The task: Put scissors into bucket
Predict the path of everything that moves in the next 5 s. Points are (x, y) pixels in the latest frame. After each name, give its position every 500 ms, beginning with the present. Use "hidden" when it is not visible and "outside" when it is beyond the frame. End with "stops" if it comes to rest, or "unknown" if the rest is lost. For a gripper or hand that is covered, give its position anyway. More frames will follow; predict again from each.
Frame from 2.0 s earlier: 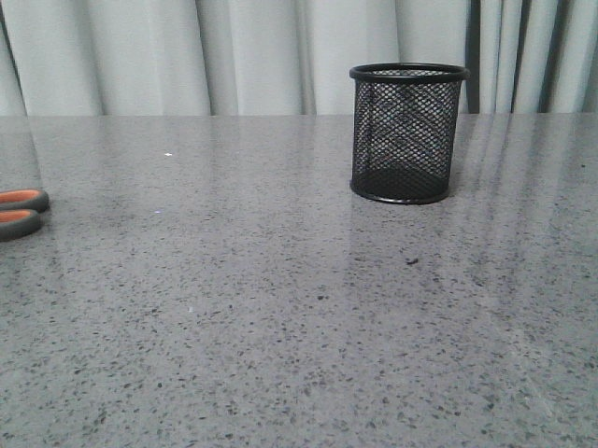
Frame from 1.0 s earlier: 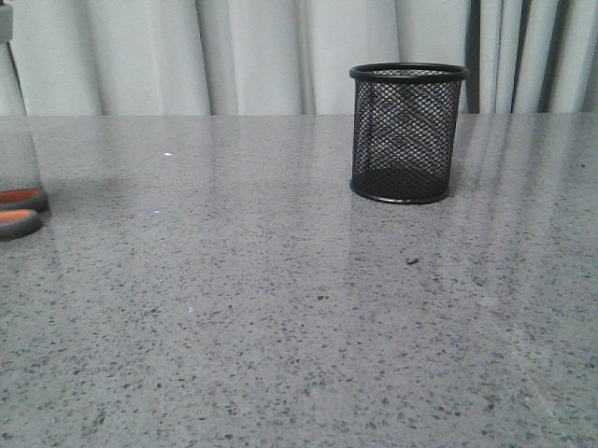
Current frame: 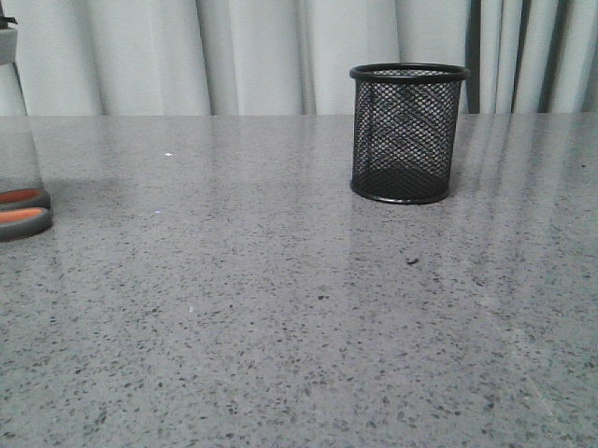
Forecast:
grey and orange scissors: (18, 214) (36, 56) hidden hidden hidden hidden hidden (437, 6) (463, 37) (451, 61) (453, 71)

